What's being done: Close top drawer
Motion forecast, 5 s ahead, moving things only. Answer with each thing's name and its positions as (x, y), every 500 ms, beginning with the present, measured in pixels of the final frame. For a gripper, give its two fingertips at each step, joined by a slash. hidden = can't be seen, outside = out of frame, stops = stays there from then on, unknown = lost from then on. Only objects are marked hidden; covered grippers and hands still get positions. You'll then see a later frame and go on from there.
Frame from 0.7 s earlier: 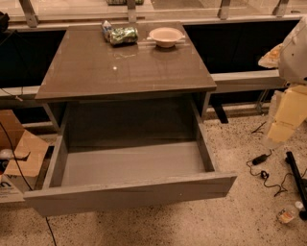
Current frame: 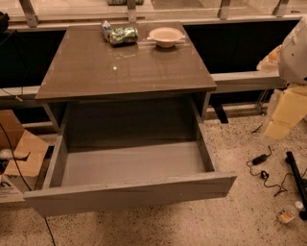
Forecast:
gray top drawer: (131, 152) (131, 152) (131, 152) (131, 152) (131, 152) (131, 152) (131, 152) (132, 143) (132, 132) (130, 122) (130, 122)
robot gripper with yellow fingers: (267, 140)/(258, 68) (248, 140)/(247, 90) (229, 140)/(236, 111) (224, 148)/(232, 121) (212, 172)/(219, 148) (205, 189)/(208, 171) (198, 206)/(198, 195) (193, 202)/(194, 191) (189, 191)/(190, 181) (182, 175)/(184, 166) (177, 167)/(180, 160)

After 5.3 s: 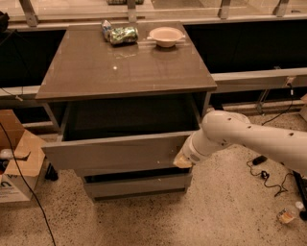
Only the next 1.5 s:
gray top drawer: (130, 118) (130, 110) (130, 105) (130, 103)
robot gripper with yellow fingers: (175, 165)/(178, 158) (170, 148)/(173, 141) (168, 141)/(171, 135) (168, 142)/(171, 135)

